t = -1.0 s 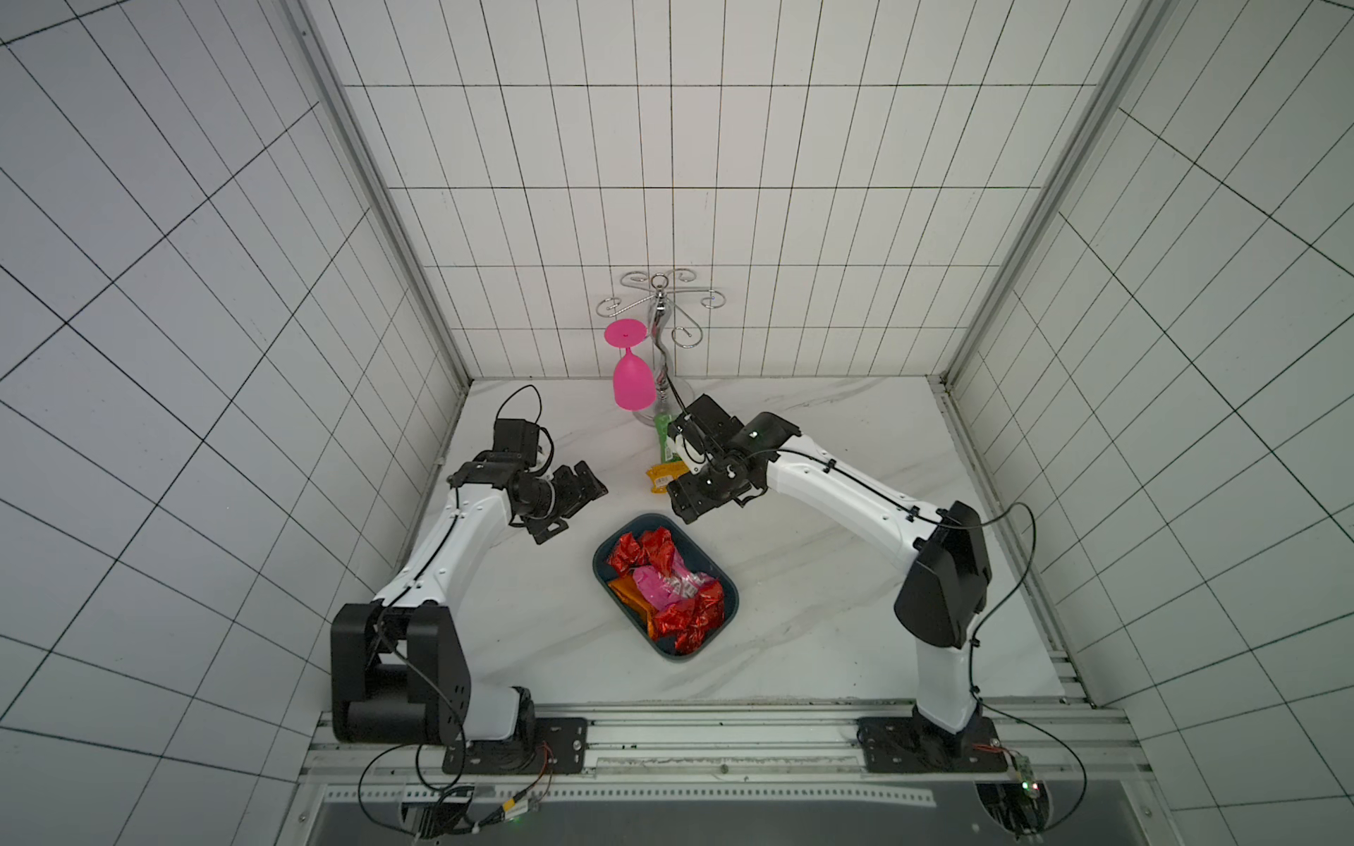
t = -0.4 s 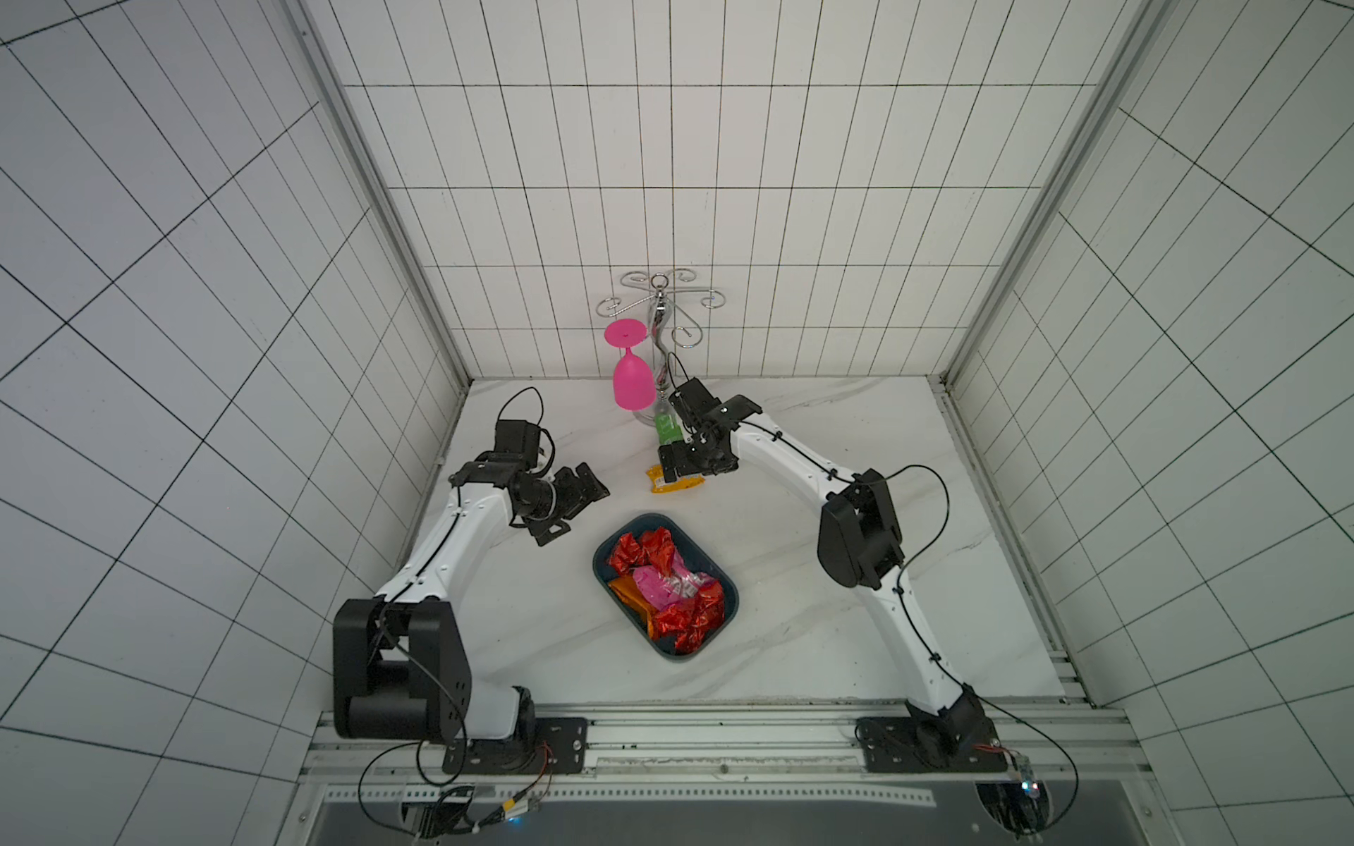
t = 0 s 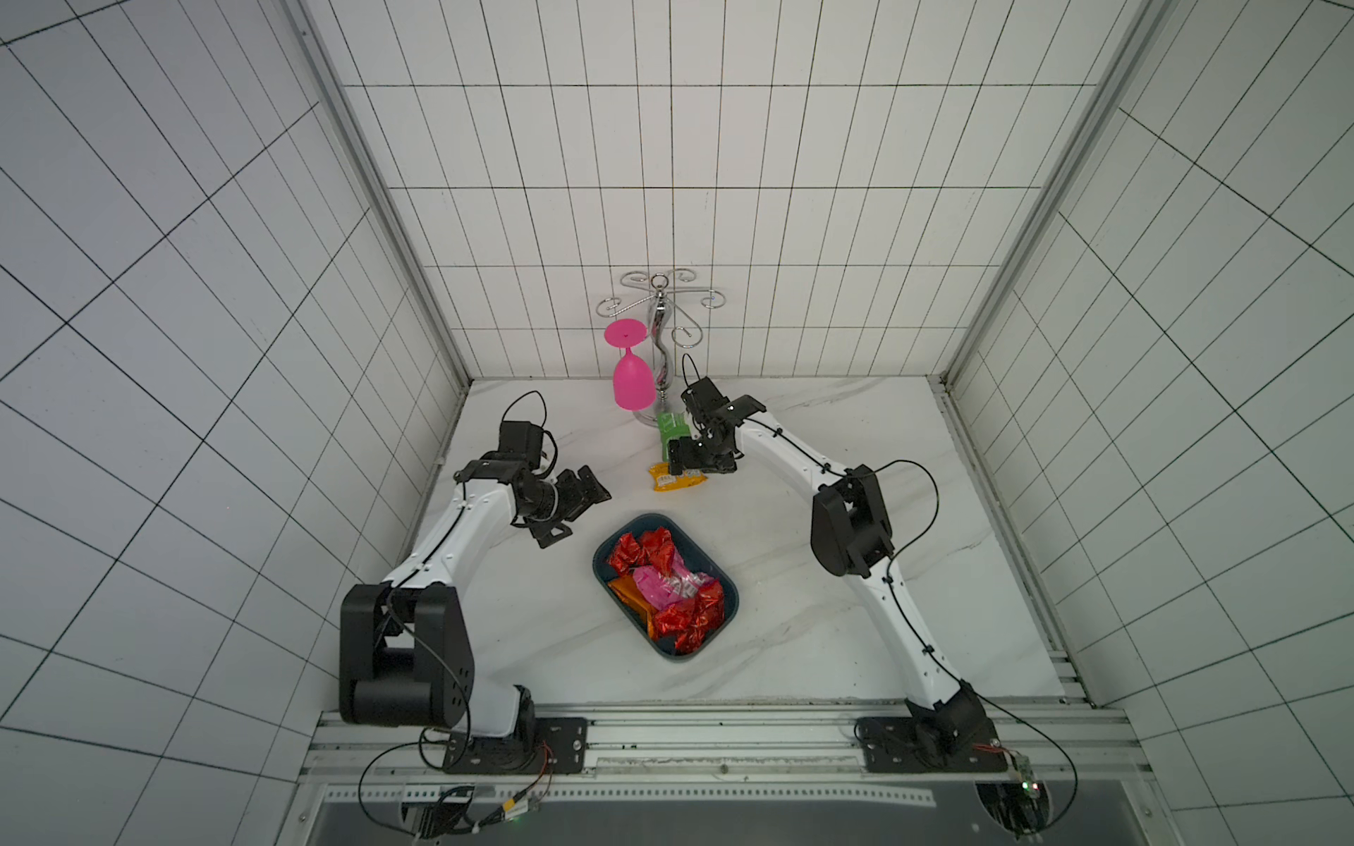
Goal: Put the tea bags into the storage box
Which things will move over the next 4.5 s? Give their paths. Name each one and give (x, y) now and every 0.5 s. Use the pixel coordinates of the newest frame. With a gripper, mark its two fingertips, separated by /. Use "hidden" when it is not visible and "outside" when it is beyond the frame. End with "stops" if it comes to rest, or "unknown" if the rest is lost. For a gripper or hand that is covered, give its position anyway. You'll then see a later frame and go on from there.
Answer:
yellow tea bag packet: (677, 474) (664, 474) (669, 474) (677, 484) (659, 554) (657, 571) stops
robot's left gripper: (572, 529)/(609, 496) (572, 530)/(609, 497) (572, 530)/(609, 497) (571, 529)/(608, 495) (570, 532)/(606, 497) (566, 533)/(604, 499) (522, 504)/(567, 478) (511, 487)/(561, 475) stops
robot's right gripper: (671, 469)/(708, 468) (681, 466)/(686, 466) (686, 462)/(687, 462) (699, 469)/(700, 469) (677, 530)/(678, 529) (659, 550)/(680, 535) (795, 454)/(847, 452) (897, 487)/(952, 502) stops

